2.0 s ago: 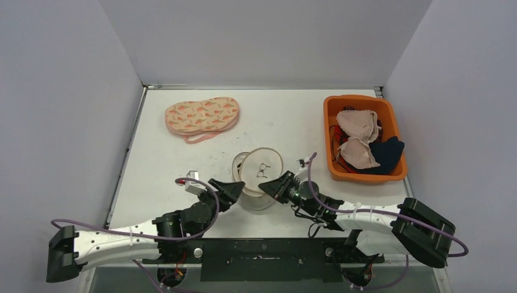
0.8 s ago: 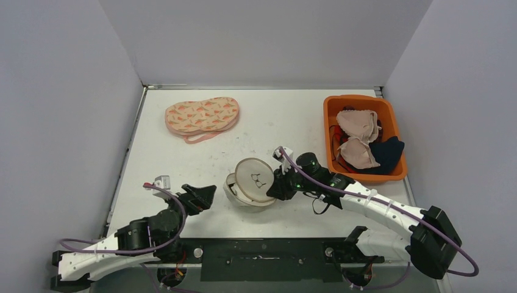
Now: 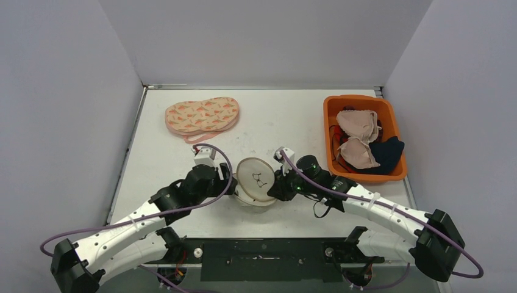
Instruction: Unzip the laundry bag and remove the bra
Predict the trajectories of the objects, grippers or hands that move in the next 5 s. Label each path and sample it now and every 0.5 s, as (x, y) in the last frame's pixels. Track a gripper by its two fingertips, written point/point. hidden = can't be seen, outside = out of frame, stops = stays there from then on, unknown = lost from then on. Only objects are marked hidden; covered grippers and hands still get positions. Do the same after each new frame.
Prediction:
white mesh laundry bag with round lid: (255, 184) (255, 188) (229, 183) (253, 166) (253, 183) (256, 193) (258, 194) (259, 193) (256, 195) (247, 191) (241, 187)
white bra with black straps: (253, 189) (253, 192) hidden hidden hidden hidden hidden hidden hidden hidden (228, 175)
robot's left gripper: (220, 182)/(236, 181) (228, 186)/(229, 186) (217, 169)/(218, 169) (224, 150)/(226, 150) (234, 168)/(236, 168) (244, 174)/(245, 174) (246, 175)/(247, 175) (245, 176)/(246, 176) (242, 174)/(243, 174) (231, 168)/(232, 168) (223, 155)/(224, 155)
robot's right gripper: (268, 193)/(270, 191) (270, 195)/(272, 193) (267, 197)/(277, 183) (282, 178)/(297, 170) (292, 176)/(308, 173) (269, 189)/(283, 185) (264, 179)/(284, 170) (258, 179)/(273, 166) (263, 189)/(264, 187) (262, 214)/(263, 211) (268, 217)/(280, 193)

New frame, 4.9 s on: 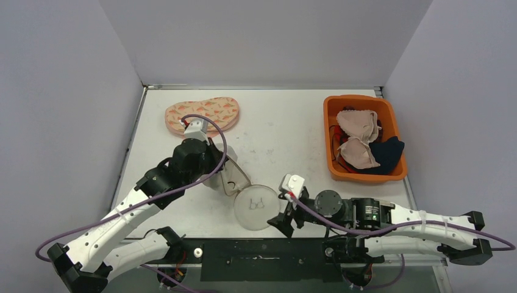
white mesh laundry bag with round lid: (240, 188) (250, 181) (247, 185) (248, 185) (246, 184) (243, 182) (248, 181) (265, 185) stops
white bra with black straps: (227, 175) (235, 177) (231, 185) (233, 187) (232, 186) (235, 184) (248, 181) (257, 184) (259, 186) stops
robot's left gripper: (224, 156)/(225, 155) (218, 161)/(218, 161) (215, 179)/(216, 179) (216, 190)/(217, 189) (217, 191)/(218, 191) (217, 191)/(218, 191) (226, 183)/(227, 183) (240, 185)/(240, 185) stops
robot's right gripper: (268, 221)/(278, 196) (271, 201)/(292, 194) (249, 217)/(267, 211) (245, 201)/(261, 200) (243, 188)/(257, 192) (249, 185)/(250, 185) (262, 176)/(265, 174) (277, 190)/(288, 187) (272, 184)/(289, 182) (275, 183)/(284, 183) (282, 169)/(285, 169)

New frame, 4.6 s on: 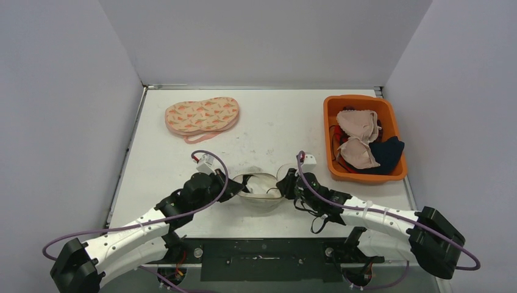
white mesh laundry bag with round lid: (266, 187) (267, 184) (267, 185) (267, 191) (270, 193) (271, 191) (274, 196) stops
white bra with black straps: (260, 188) (263, 184) (265, 183) (264, 190) (263, 194) stops
robot's left gripper: (242, 185)/(243, 185) (244, 176)/(244, 176) (243, 176)/(244, 176) (238, 197)/(239, 197) (240, 194)/(241, 194) (242, 194)/(243, 194) (242, 196)/(243, 196) (240, 198)/(241, 198) stops
robot's right gripper: (278, 184)/(281, 183) (280, 163)/(283, 162) (289, 174)/(291, 173) (290, 186)/(292, 186) (285, 191)/(300, 185) (260, 194)/(266, 188) (262, 214)/(268, 206) (254, 202)/(269, 190) (248, 202)/(262, 189) (255, 199)/(266, 190) (261, 195)/(267, 190)

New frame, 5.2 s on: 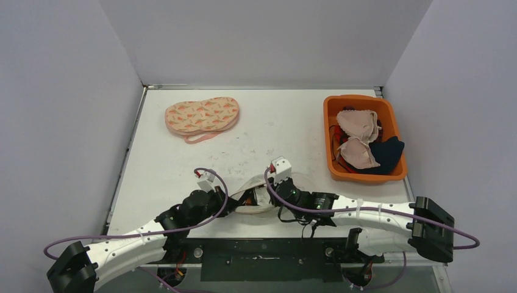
white mesh laundry bag with round lid: (271, 195) (273, 195) (274, 196) (275, 195) (271, 199) (270, 204) (273, 204) stops
robot's right gripper: (268, 189)/(272, 186) (253, 201)/(268, 189) (252, 207)/(266, 192) (258, 196)/(261, 194) (262, 197)/(264, 195) (260, 205)/(262, 202) (259, 210)/(272, 194) (257, 202)/(271, 189) (259, 201)/(262, 198) (267, 188)/(270, 186) (268, 195)/(272, 192)

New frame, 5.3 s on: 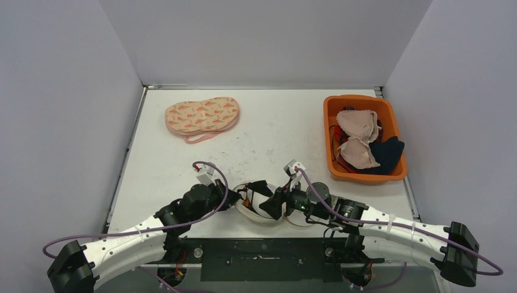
white mesh laundry bag with round lid: (276, 205) (276, 205) (277, 206) (276, 212) (275, 217) stops
robot's left gripper: (240, 194)/(240, 194) (240, 194)/(240, 194) (232, 193)/(241, 192) (231, 194)/(240, 192) (229, 194)/(240, 191) (233, 194)/(244, 192) (232, 192)/(243, 190) (231, 194)/(243, 192) (230, 199)/(242, 196) (226, 210)/(236, 203) (235, 212)/(246, 206)
robot's right gripper: (260, 205)/(271, 195) (261, 206)/(263, 204) (262, 206)/(263, 204) (262, 204)/(263, 202) (265, 192)/(266, 189) (265, 195)/(267, 193) (265, 191)/(271, 185) (265, 193)/(275, 187) (268, 201)/(281, 197) (270, 193)/(284, 191) (273, 193)/(287, 191)

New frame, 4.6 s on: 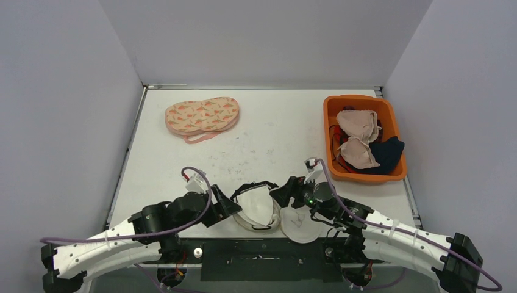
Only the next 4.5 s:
white bra with black straps: (255, 205) (255, 204) (257, 203) (260, 204) (261, 204) (260, 197) (255, 187) (251, 180) stops
robot's left gripper: (228, 214)/(240, 208) (236, 208)/(245, 203) (236, 206)/(248, 200) (241, 201)/(249, 197) (245, 203)/(249, 202) (247, 196)/(248, 195) (243, 186)/(243, 186) (238, 178)/(238, 178) (241, 172)/(241, 172) (240, 177)/(240, 177)
robot's right gripper: (271, 192)/(285, 189) (274, 193)/(287, 190) (274, 193)/(287, 191) (274, 194)/(288, 191) (274, 196)/(287, 193) (276, 192)/(291, 188) (277, 192)/(291, 185) (273, 193)/(280, 184) (267, 189)/(272, 183) (259, 188)/(263, 187)

